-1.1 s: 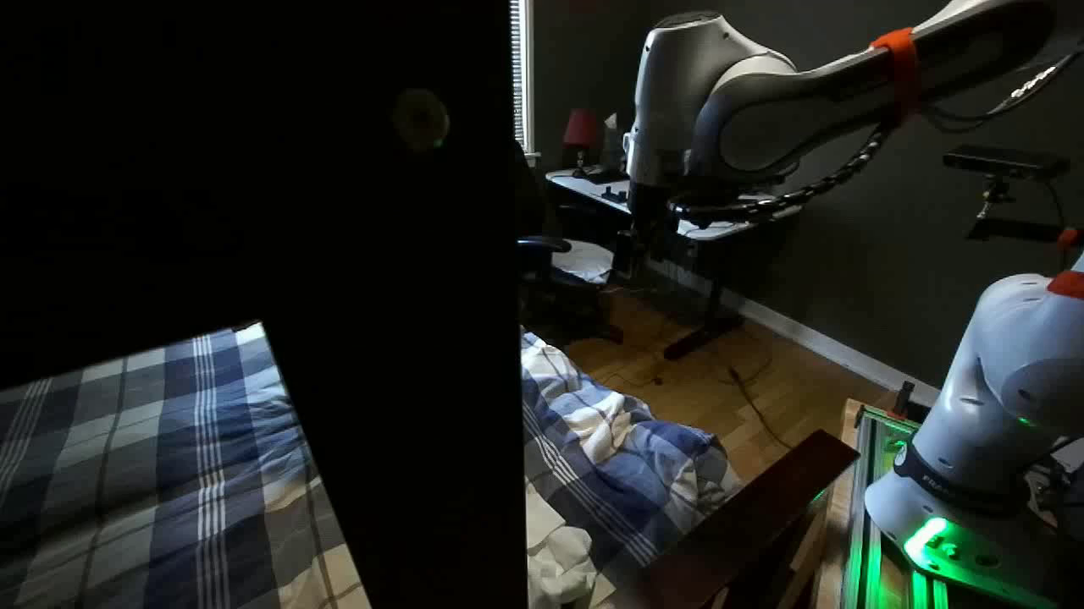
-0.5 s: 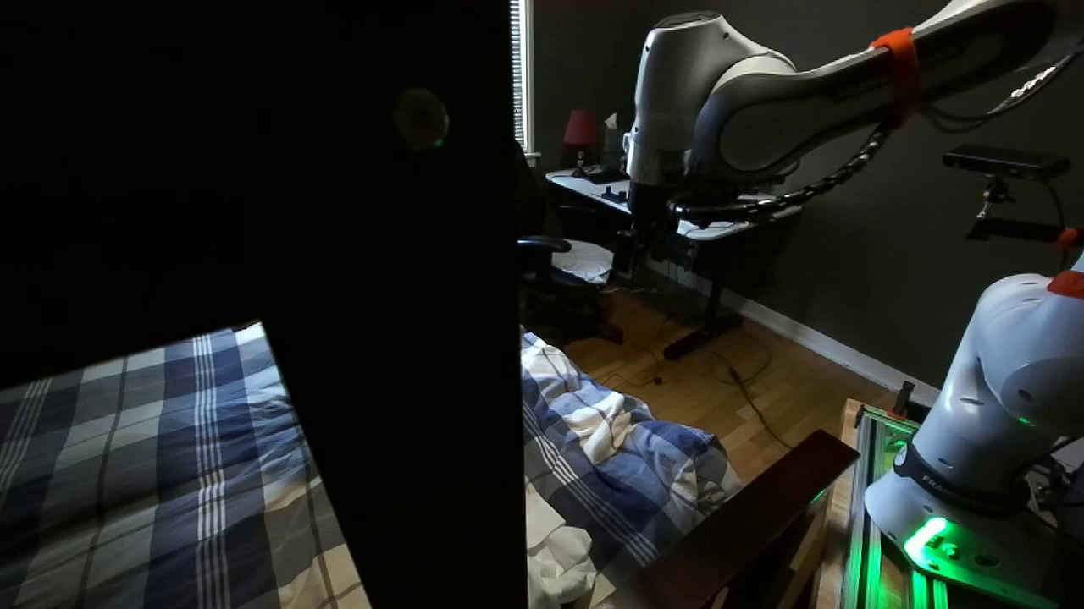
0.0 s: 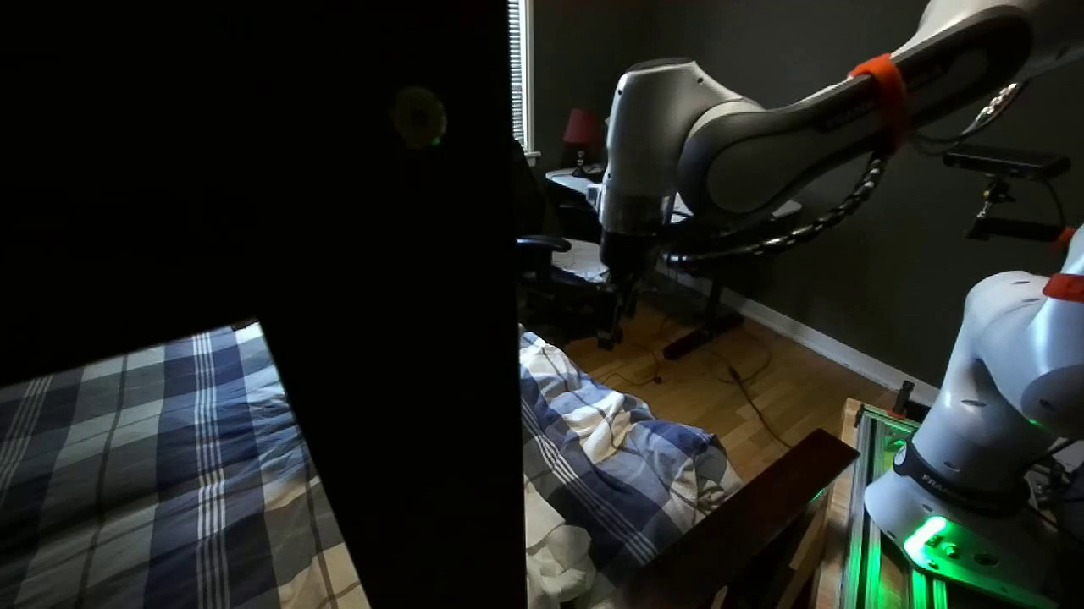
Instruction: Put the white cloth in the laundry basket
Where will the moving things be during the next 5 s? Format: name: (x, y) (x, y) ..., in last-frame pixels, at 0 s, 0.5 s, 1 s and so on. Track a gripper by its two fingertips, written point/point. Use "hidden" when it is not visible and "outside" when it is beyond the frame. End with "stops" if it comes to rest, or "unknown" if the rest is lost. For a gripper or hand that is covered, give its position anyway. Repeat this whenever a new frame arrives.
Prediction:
white cloth: (522, 552) (522, 552) (522, 552) (522, 552) (522, 552) (521, 552) (520, 553) (518, 554) (505, 554) (475, 531) (472, 461)
gripper: (627, 315)/(607, 345) (560, 416)/(552, 459) (490, 458)/(475, 502) (477, 475)/(460, 520) (476, 476)/(459, 521) (478, 483)/(461, 525) (486, 513)/(471, 556) (487, 554)/(478, 591) (466, 573)/(463, 584) (448, 549)/(446, 554) (446, 469)/(444, 473)

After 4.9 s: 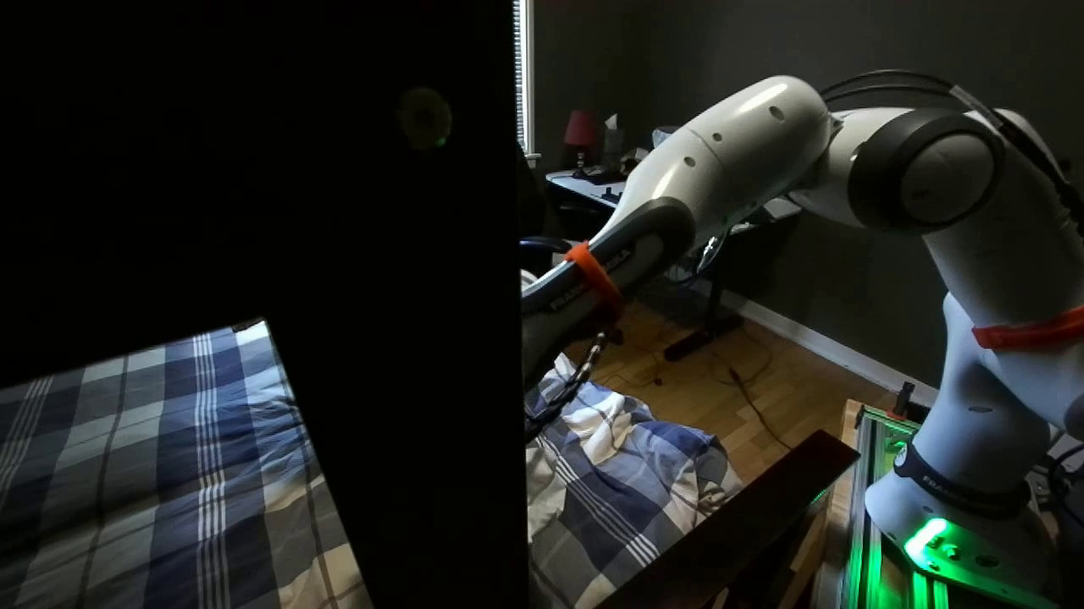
white cloth: (461, 487) (502, 393) (513, 351) (499, 320) (481, 230) hidden hidden hidden hidden hidden hidden
gripper: (444, 496)/(442, 501) (454, 381)/(452, 384) (464, 340)/(462, 343) (446, 307)/(443, 309) (431, 185)/(428, 188) (423, 111)/(420, 114) (394, 100)/(391, 103) (376, 105)/(373, 108) (370, 134)/(367, 137) (373, 134)/(354, 157) (392, 128)/(358, 162)

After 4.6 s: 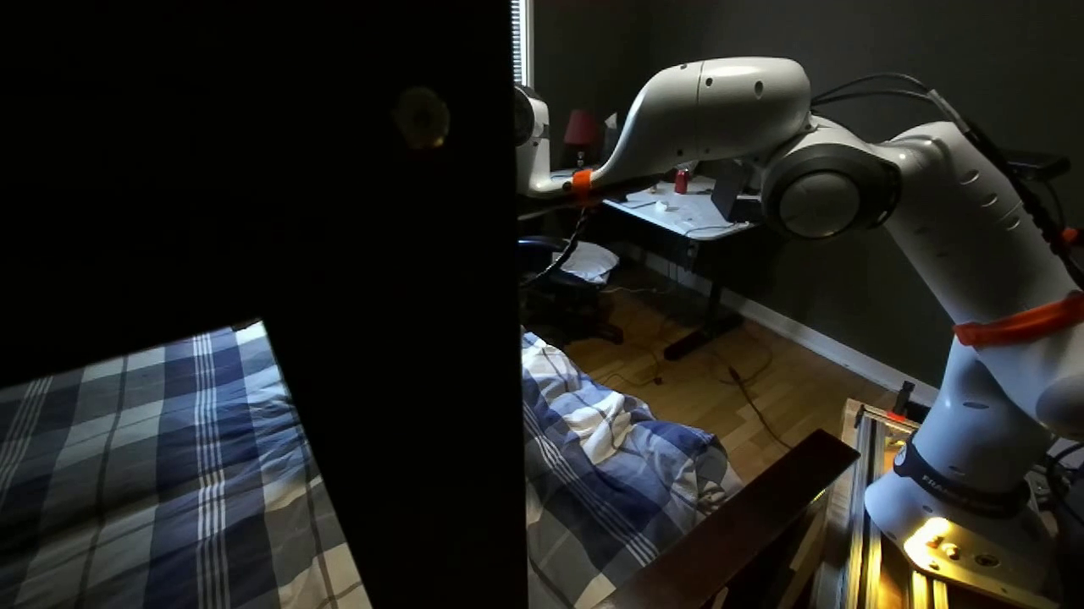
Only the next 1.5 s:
gripper: (373, 130)/(349, 156) (398, 128)/(363, 162) (461, 136)/(428, 174) (504, 200)/(481, 231)

